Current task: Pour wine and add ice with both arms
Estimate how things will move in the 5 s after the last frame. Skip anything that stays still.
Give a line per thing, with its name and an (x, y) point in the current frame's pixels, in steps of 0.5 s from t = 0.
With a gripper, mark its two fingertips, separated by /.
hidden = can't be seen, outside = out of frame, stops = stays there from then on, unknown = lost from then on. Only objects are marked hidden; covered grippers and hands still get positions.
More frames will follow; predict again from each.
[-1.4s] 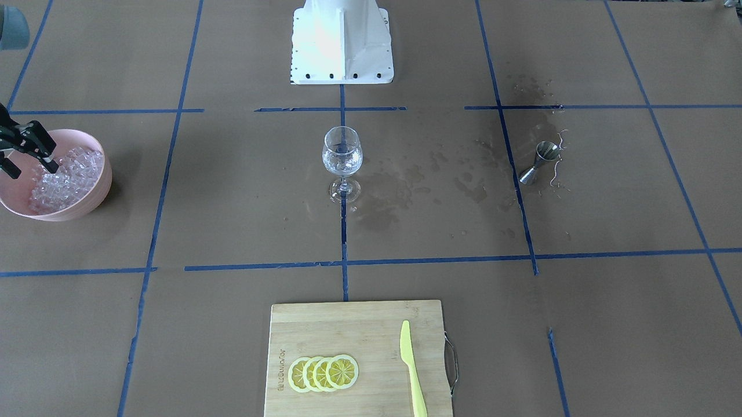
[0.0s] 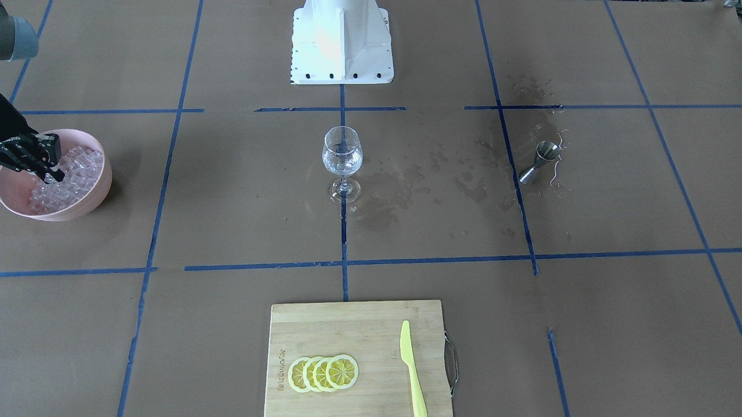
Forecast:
clear ice cube: (54, 178) (57, 168) (124, 157) (200, 146) (270, 136) (310, 130) (342, 128) (342, 141) (342, 154) (342, 161) (342, 161)
robot's right gripper: (63, 180)/(54, 182) (66, 172)/(57, 174) (96, 165)/(86, 167) (186, 165)/(176, 167) (282, 135)/(272, 137) (329, 123)/(319, 125) (350, 129)/(339, 130) (350, 129)/(332, 131) (365, 120)/(317, 125) (318, 136)/(266, 144) (182, 169)/(121, 182)

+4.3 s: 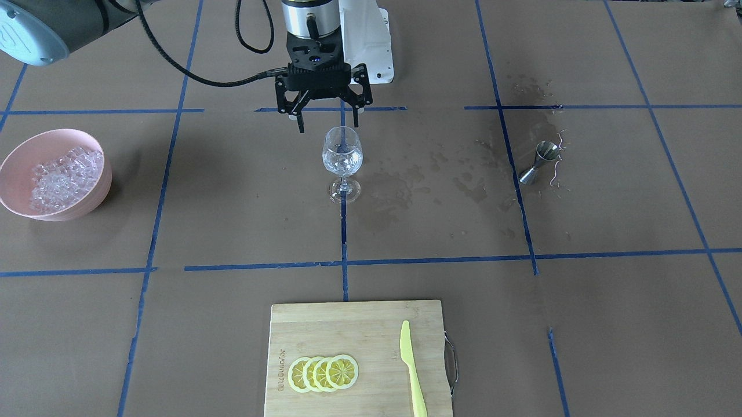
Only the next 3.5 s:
robot's right gripper: (352, 126)/(303, 131) (253, 153)/(197, 163) (73, 181)/(4, 199) outside outside outside outside outside

